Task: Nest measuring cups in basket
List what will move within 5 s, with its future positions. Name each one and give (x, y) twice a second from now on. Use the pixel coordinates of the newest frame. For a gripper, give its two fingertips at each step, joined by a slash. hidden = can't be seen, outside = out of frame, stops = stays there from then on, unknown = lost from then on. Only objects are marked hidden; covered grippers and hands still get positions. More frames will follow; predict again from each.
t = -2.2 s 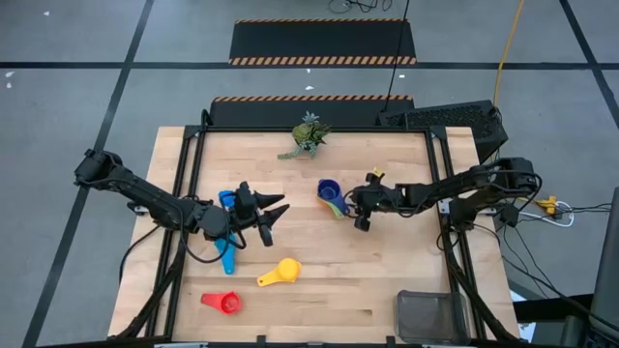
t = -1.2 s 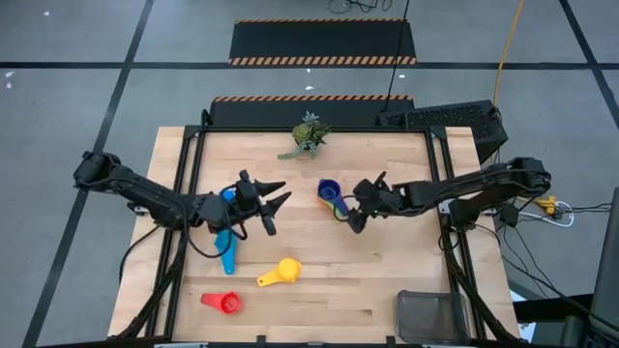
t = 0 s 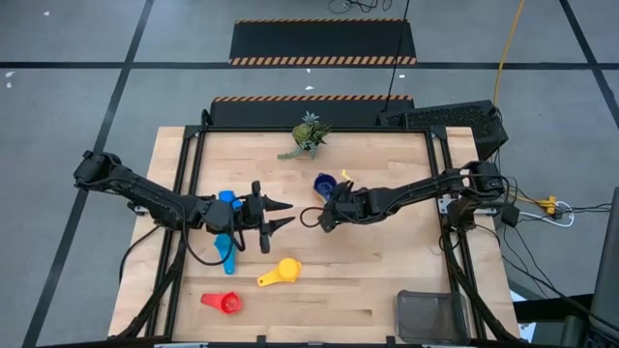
robot's left gripper: (293, 206)/(295, 218) (293, 205)/(295, 217) (292, 204)/(294, 216) (292, 203)/(294, 214) (292, 197)/(294, 208) (295, 186)/(298, 197) (286, 205)/(288, 216) (278, 249)/(277, 260) (275, 275)/(271, 287) (281, 286)/(273, 303) (269, 283)/(258, 296)
robot's right gripper: (327, 212)/(341, 202) (325, 209)/(340, 201) (321, 209)/(336, 200) (329, 207)/(338, 201) (334, 206)/(341, 200) (329, 203)/(339, 193) (328, 204)/(337, 189) (330, 223)/(336, 205) (332, 228)/(338, 210) (334, 242)/(340, 223) (338, 255)/(342, 235)

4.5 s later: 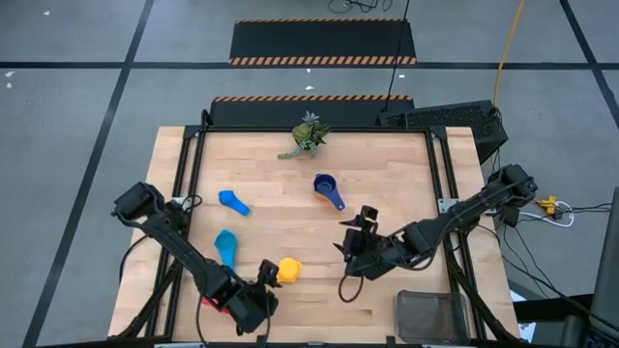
yellow measuring cup: (282, 272) (282, 272) (283, 272) (286, 270) (291, 266) (298, 252) (307, 233) (315, 208) (333, 194) (338, 188) (325, 188)
robot's left gripper: (281, 286)/(273, 303) (269, 283)/(258, 296) (268, 274)/(256, 284) (266, 276)/(259, 281) (268, 281)/(268, 281) (279, 268)/(279, 269) (290, 253)/(290, 253) (300, 239)/(300, 239) (321, 227)/(321, 227) (323, 219)/(323, 219) (307, 223)/(307, 223)
robot's right gripper: (334, 242)/(340, 223) (338, 255)/(342, 235) (338, 254)/(342, 234) (338, 254)/(342, 234) (338, 254)/(342, 234) (338, 248)/(345, 229) (336, 248)/(343, 229) (334, 247)/(343, 227) (327, 251)/(333, 232) (318, 244)/(321, 224) (315, 235)/(314, 213)

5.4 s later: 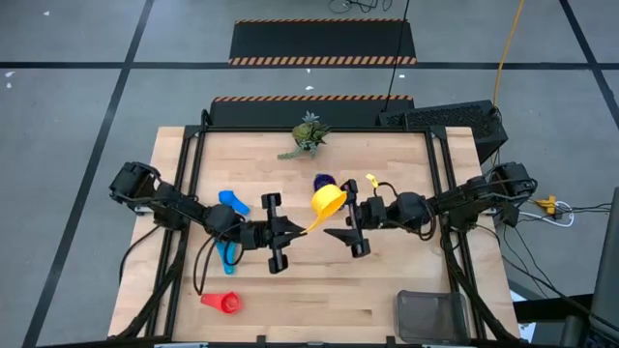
yellow measuring cup: (327, 203) (327, 200) (328, 202) (330, 201) (322, 204) (321, 214) (326, 229) (336, 249) (350, 265) (348, 275) (327, 287)
robot's left gripper: (306, 234)/(306, 234) (307, 232)/(307, 232) (307, 232)/(307, 232) (312, 224)/(313, 227) (305, 211)/(308, 228) (294, 220)/(295, 234) (292, 228)/(293, 242) (297, 235)/(297, 248) (312, 248)/(312, 255) (313, 269)/(311, 273) (310, 276)/(307, 280)
robot's right gripper: (324, 228)/(320, 206) (326, 225)/(321, 205) (319, 225)/(315, 212) (316, 219)/(316, 219) (315, 222)/(315, 222) (322, 230)/(322, 230) (330, 247)/(330, 247) (344, 265)/(344, 265) (365, 279)/(365, 279) (363, 287)/(363, 287) (343, 296)/(343, 296)

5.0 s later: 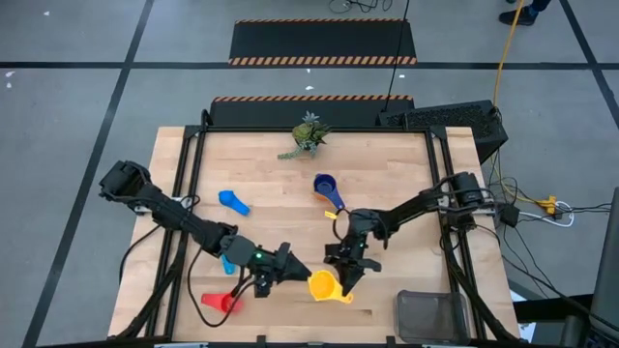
yellow measuring cup: (327, 287) (324, 288) (322, 289) (322, 289) (320, 286) (315, 279) (312, 273) (311, 281) (302, 297) (293, 312) (288, 321)
robot's left gripper: (310, 276)/(307, 280) (308, 280)/(305, 283) (307, 279)/(306, 280) (307, 280)/(306, 280) (305, 278)/(305, 278) (305, 276)/(305, 276) (303, 274)/(303, 274) (300, 270)/(300, 270) (298, 275)/(298, 275) (285, 300)/(285, 300) (275, 318)/(275, 318)
robot's right gripper: (343, 296)/(343, 296) (337, 299)/(337, 299) (336, 300)/(336, 300) (337, 300)/(336, 300) (335, 299)/(326, 296) (327, 287)/(316, 283) (321, 280)/(311, 272) (318, 282)/(314, 277) (315, 278)/(315, 278) (308, 292)/(306, 283) (292, 286)/(289, 270)

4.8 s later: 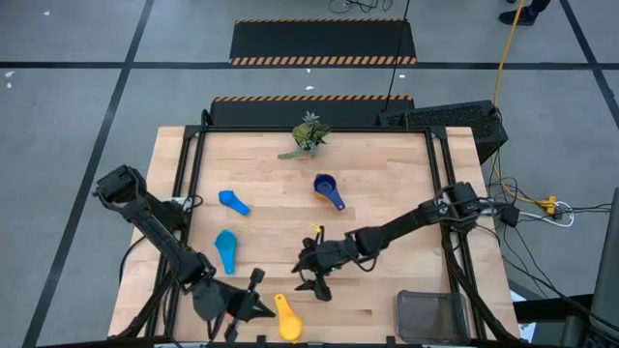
yellow measuring cup: (288, 321) (288, 321) (289, 315) (290, 309) (291, 305) (291, 305) (293, 304) (297, 262) (301, 220) (312, 216) (320, 219)
robot's left gripper: (275, 316)/(275, 316) (278, 311)/(278, 311) (286, 292)/(286, 292) (289, 288)/(289, 288) (290, 286)/(290, 286) (289, 286)/(289, 286) (288, 283)/(288, 283) (280, 255)/(281, 259) (284, 226)/(289, 238) (297, 208)/(302, 221) (302, 199)/(308, 212)
robot's right gripper: (295, 289)/(292, 272) (295, 287)/(292, 271) (297, 287)/(296, 271) (295, 285)/(294, 271) (296, 286)/(295, 274) (296, 284)/(296, 278) (293, 276)/(293, 276) (300, 240)/(300, 240) (318, 210)/(318, 210) (337, 204)/(337, 204) (352, 211)/(352, 211)

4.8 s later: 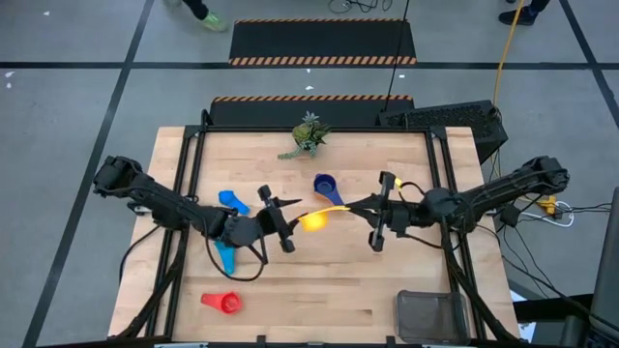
yellow measuring cup: (317, 218) (325, 219) (331, 220) (334, 222) (333, 221) (333, 221) (333, 221) (333, 221) (333, 221) (325, 218) (321, 219)
robot's left gripper: (302, 200)/(308, 213) (307, 207)/(311, 222) (306, 212)/(310, 227) (309, 211)/(312, 227) (314, 213)/(317, 226) (312, 215)/(315, 227) (313, 217)/(314, 226) (312, 220)/(314, 226) (313, 221)/(313, 222) (305, 221)/(305, 221) (301, 217)/(301, 217)
robot's right gripper: (346, 207)/(346, 207) (354, 211)/(354, 211) (366, 206)/(366, 206) (366, 209)/(366, 209) (365, 209)/(365, 209) (366, 208)/(366, 208) (366, 208)/(366, 208) (365, 208)/(365, 208) (365, 206)/(365, 206) (356, 206)/(358, 197) (349, 209)/(352, 196)

